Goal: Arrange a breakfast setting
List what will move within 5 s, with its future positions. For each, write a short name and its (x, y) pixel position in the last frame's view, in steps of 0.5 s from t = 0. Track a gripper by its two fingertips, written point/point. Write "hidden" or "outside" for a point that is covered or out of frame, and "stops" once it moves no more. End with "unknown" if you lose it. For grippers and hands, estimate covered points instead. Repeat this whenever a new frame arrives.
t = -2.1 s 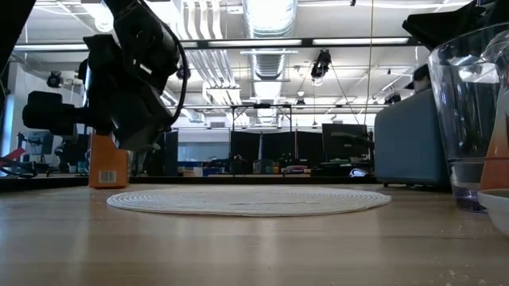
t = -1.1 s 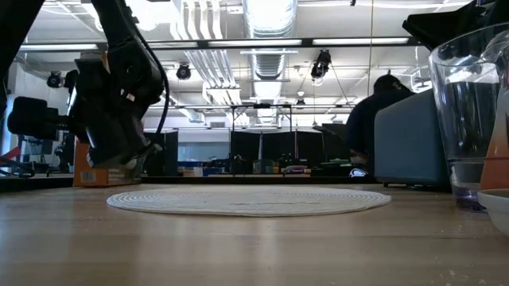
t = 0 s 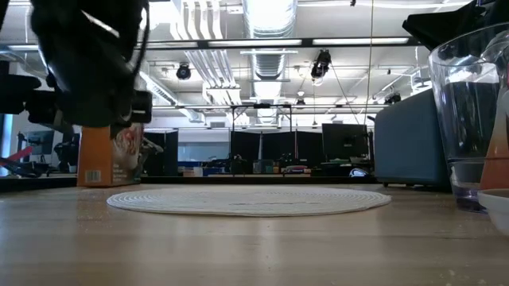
robot's left gripper: (75, 135)/(110, 136) (160, 84)/(182, 79) (179, 59)/(198, 53) (185, 53)/(204, 48) (175, 45)/(192, 39) (163, 30)/(175, 22) (150, 25)/(160, 18) (131, 30)/(143, 24) (130, 29)/(142, 24) (119, 25)/(129, 20) (108, 26)/(117, 21)
robot's right gripper: (398, 34)/(395, 37) (398, 34)/(395, 37) (398, 34)/(395, 37) (398, 34)/(395, 37) (398, 35)/(395, 37) (398, 34)/(395, 37) (398, 34)/(395, 37) (399, 29)/(395, 32) (400, 11)/(396, 18) (397, 23)/(395, 32) (422, 35)/(417, 43)

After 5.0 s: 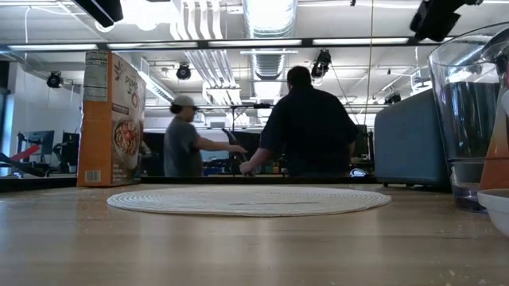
clear glass with spoon: (480, 118) (480, 118) (480, 118) (480, 118) (480, 118) (491, 103) (400, 84) (323, 122) (305, 141) (301, 146) (297, 150)
robot's left gripper: (108, 26)/(117, 21) (102, 31)/(112, 24) (109, 33)/(120, 24) (108, 33)/(119, 24) (108, 34)/(119, 25) (108, 34)/(119, 26) (106, 38)/(116, 31) (102, 39)/(112, 34) stops
robot's right gripper: (422, 35)/(417, 43) (428, 20)/(420, 32) (459, 23)/(445, 37) (461, 54)/(447, 65) (472, 77)/(458, 86) (477, 83)/(476, 83) (389, 69)/(388, 69) (329, 101)/(329, 101) (315, 121)/(315, 121) (306, 133)/(306, 133) (306, 134)/(307, 134)

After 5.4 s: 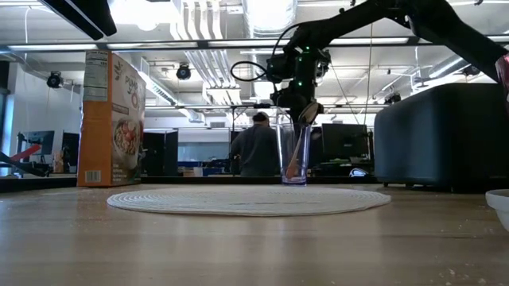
glass of pink smoothie: (506, 91) (506, 91) (506, 91) (506, 91) (506, 91) (506, 91) (506, 91) (506, 91) (501, 92) (493, 92) (422, 70)
robot's left gripper: (100, 39)/(111, 34) (100, 39)/(112, 34) (100, 37)/(110, 33) (94, 33)/(103, 28) (104, 30)/(113, 24) (105, 31)/(115, 25) (107, 32)/(118, 26) stops
robot's right gripper: (305, 134)/(308, 134) (296, 112)/(300, 113) (304, 65)/(308, 69) (343, 6)/(343, 17) (463, 31)/(457, 39) (507, 63)/(495, 68) outside/(498, 61) outside/(503, 59) outside (500, 64)/(499, 64) (418, 46)/(417, 46)

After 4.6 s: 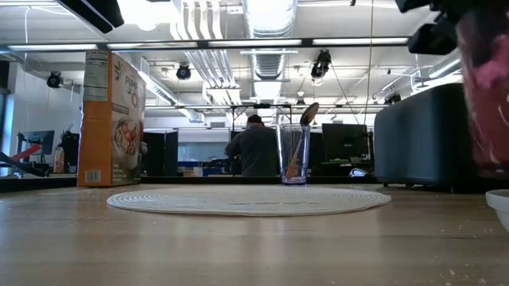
glass of pink smoothie: (491, 92) (407, 75) (332, 102) (275, 127) (263, 144) (262, 146) (261, 148) (257, 149) stops
robot's right gripper: (487, 55)/(487, 55) (400, 49)/(400, 49) (336, 76)/(335, 76) (286, 99)/(286, 99) (274, 116)/(274, 116) (268, 115)/(268, 115) (270, 118)/(270, 118) (270, 124)/(270, 124) (267, 123)/(268, 123) (261, 110)/(263, 110) (276, 92)/(278, 93)

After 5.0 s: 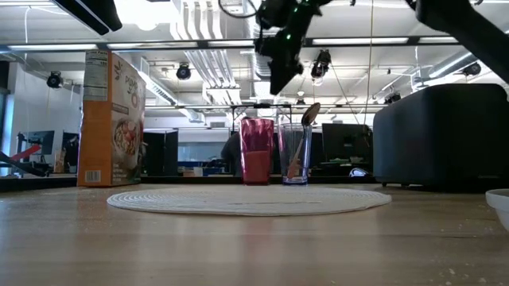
robot's left gripper: (106, 34)/(117, 30) (107, 33)/(118, 28) (111, 24)/(122, 17) (118, 12)/(127, 3) (113, 11)/(121, 0) stops
robot's right gripper: (276, 92)/(278, 93) (301, 63)/(302, 67) (420, 38)/(416, 45) (507, 50)/(492, 64) outside outside outside outside outside outside (343, 106)/(343, 106)

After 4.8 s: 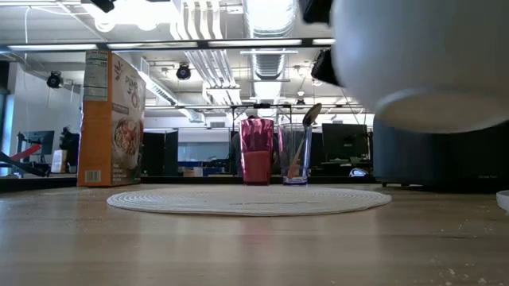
white bowl: (433, 57) (333, 115) (318, 155) (325, 162) stops
robot's left gripper: (111, 11)/outside (110, 11)/(117, 0) (114, 11)/(121, 1) (117, 11)/(123, 2) (137, 0)/outside outside outside (132, 2)/outside (129, 2)/outside (129, 11)/outside (129, 11)/outside
robot's right gripper: (387, 85)/(386, 85) (322, 120)/(322, 120) (325, 159)/(325, 159) (335, 159)/(335, 160) (341, 142)/(341, 146) (380, 87)/(379, 93) outside/(506, 101) outside outside outside outside

